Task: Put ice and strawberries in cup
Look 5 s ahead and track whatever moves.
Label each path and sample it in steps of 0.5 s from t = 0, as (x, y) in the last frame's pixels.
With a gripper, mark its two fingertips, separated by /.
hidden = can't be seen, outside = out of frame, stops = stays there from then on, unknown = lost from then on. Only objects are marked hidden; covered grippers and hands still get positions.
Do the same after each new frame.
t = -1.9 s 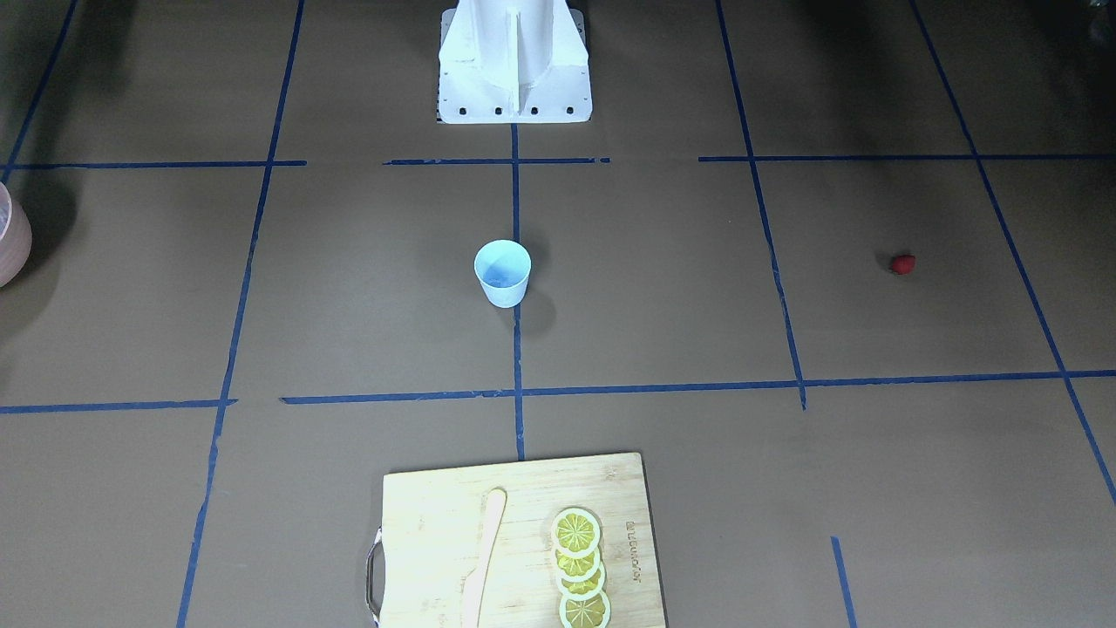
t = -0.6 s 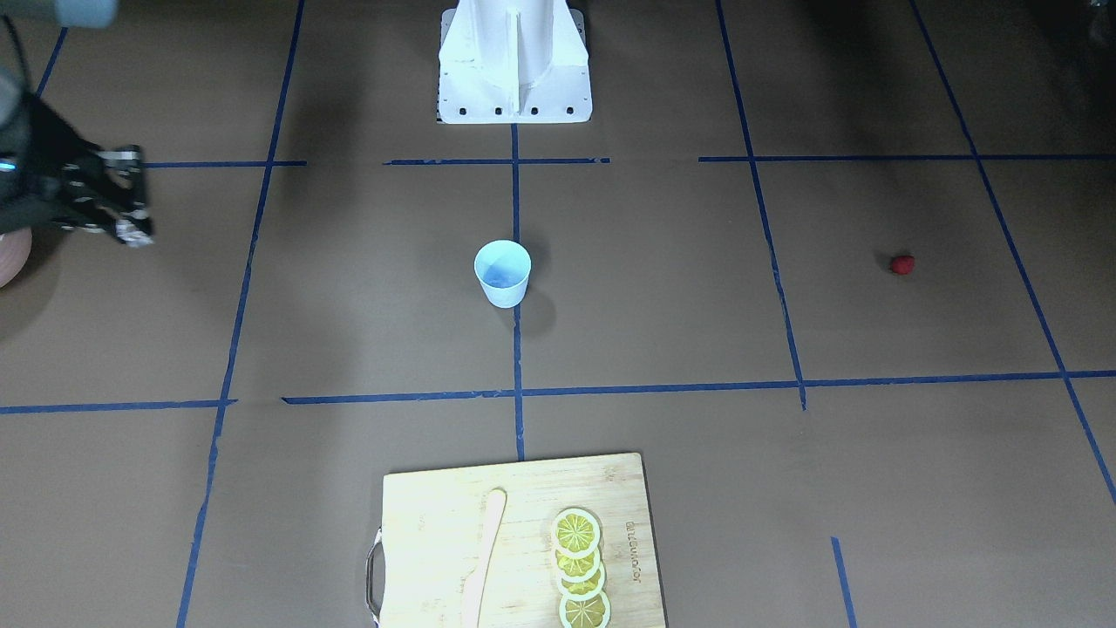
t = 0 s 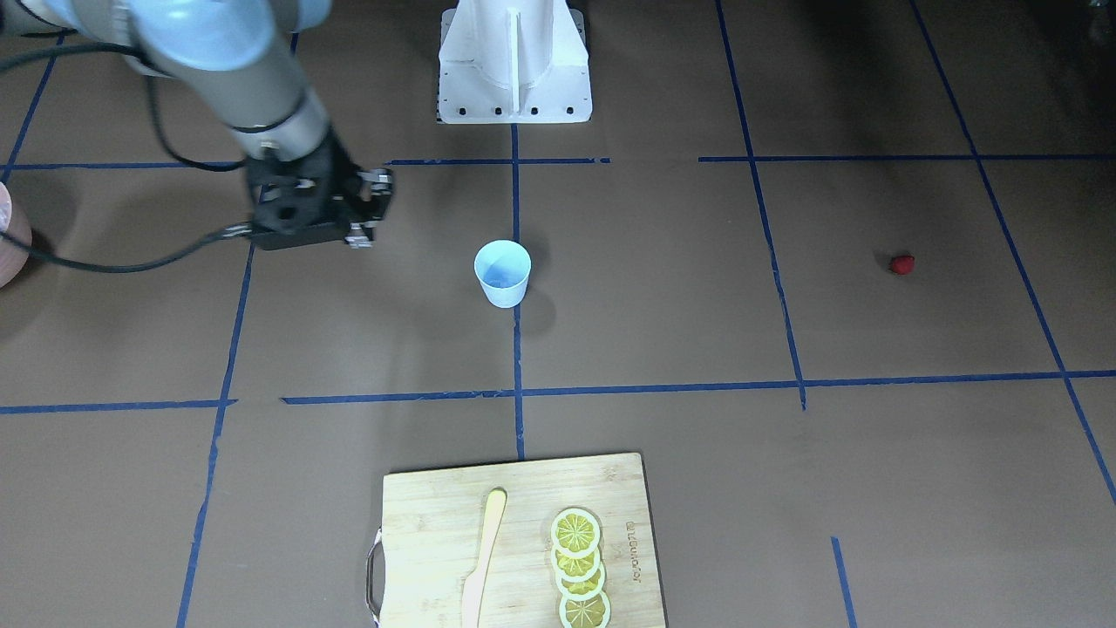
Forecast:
clear ice cube: (357, 237) (405, 250) (452, 264) (499, 277) stops
robot's left gripper: outside outside outside outside outside outside/(1084, 207) (1062, 226)/(1007, 230) (990, 240)/(938, 246) (946, 255)/(897, 262) (932, 258)/(884, 265) (925, 259)/(881, 265)
robot's right gripper: (366, 235)/(349, 238) (483, 248)/(467, 249) (510, 257)/(494, 258) (513, 255)/(494, 257) (528, 248)/(478, 253) (483, 250)/(417, 256) (399, 264)/(326, 273) (341, 261)/(264, 272) (301, 259)/(222, 273) (216, 262)/(133, 281) (165, 267)/(79, 287)

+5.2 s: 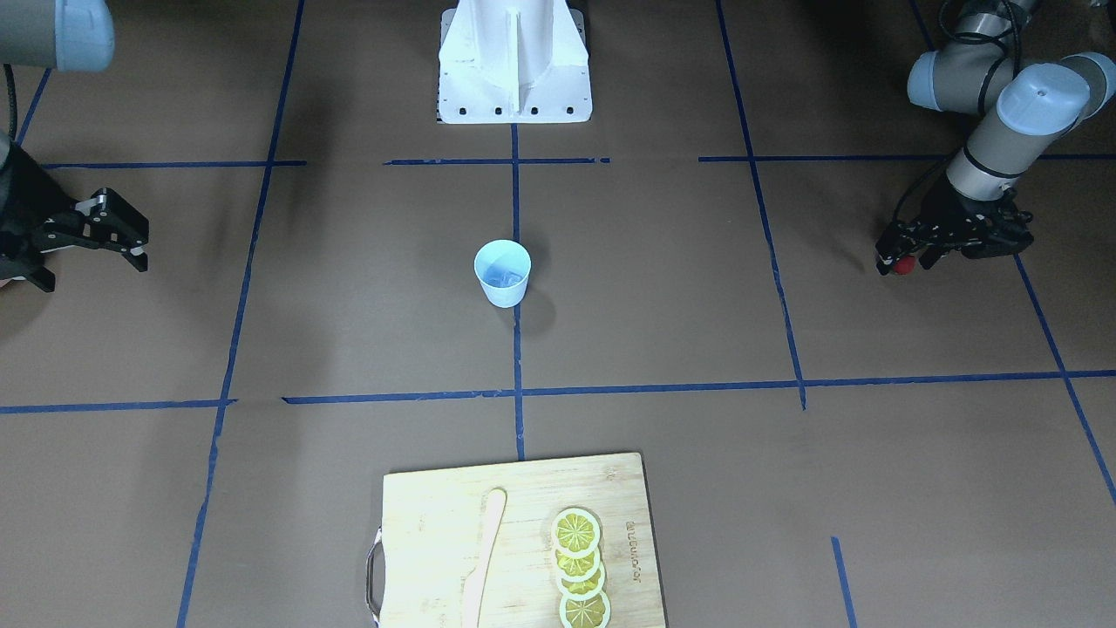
red strawberry: (902, 263) (902, 263) (893, 256) (869, 235) (805, 229) (687, 241) (569, 254) hidden hidden hidden (502, 272)
robot's left gripper: (922, 259)/(882, 265) (913, 262)/(888, 265) (901, 252)/(885, 254) (877, 221)/(859, 224) (778, 206)/(758, 211) (662, 223)/(642, 229) (582, 249)/(561, 255) (546, 242)/(526, 248) (519, 250)/(499, 257) (517, 254)/(498, 261) (519, 254)/(490, 262)
robot's right gripper: (139, 269)/(51, 290) (103, 271)/(14, 293) (70, 271)/outside (5, 263)/outside outside outside outside stops

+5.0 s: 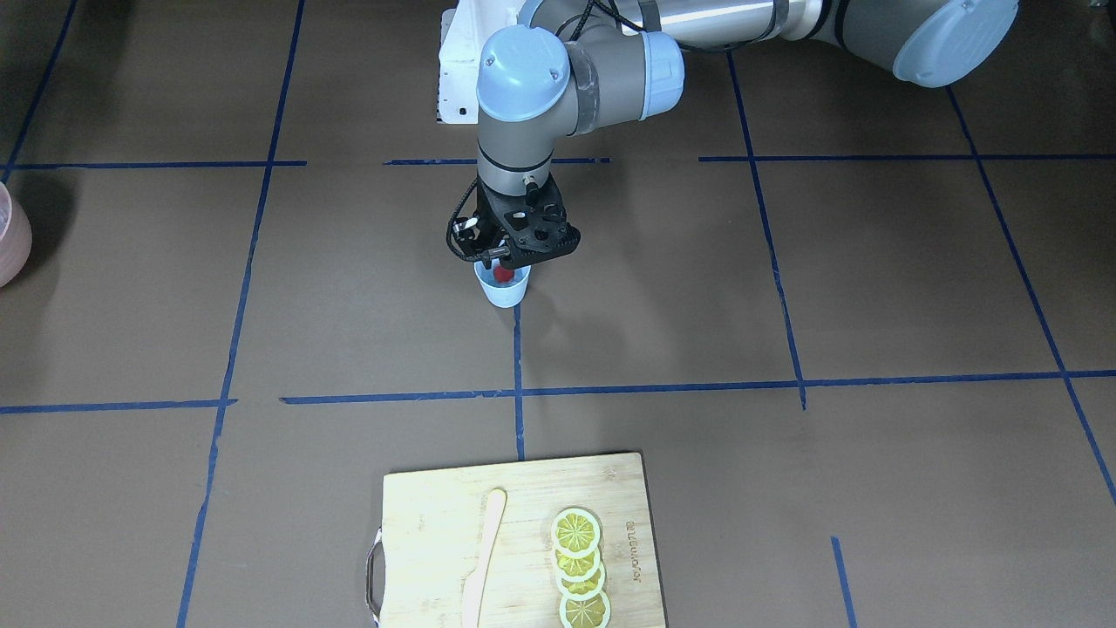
robot's left gripper: (518, 255)/(492, 262) (536, 245)/(475, 262) (575, 244)/(510, 258) (676, 254)/(607, 264) (823, 258)/(749, 263) (1013, 262)/(935, 257) outside/(1068, 233) outside outside outside outside

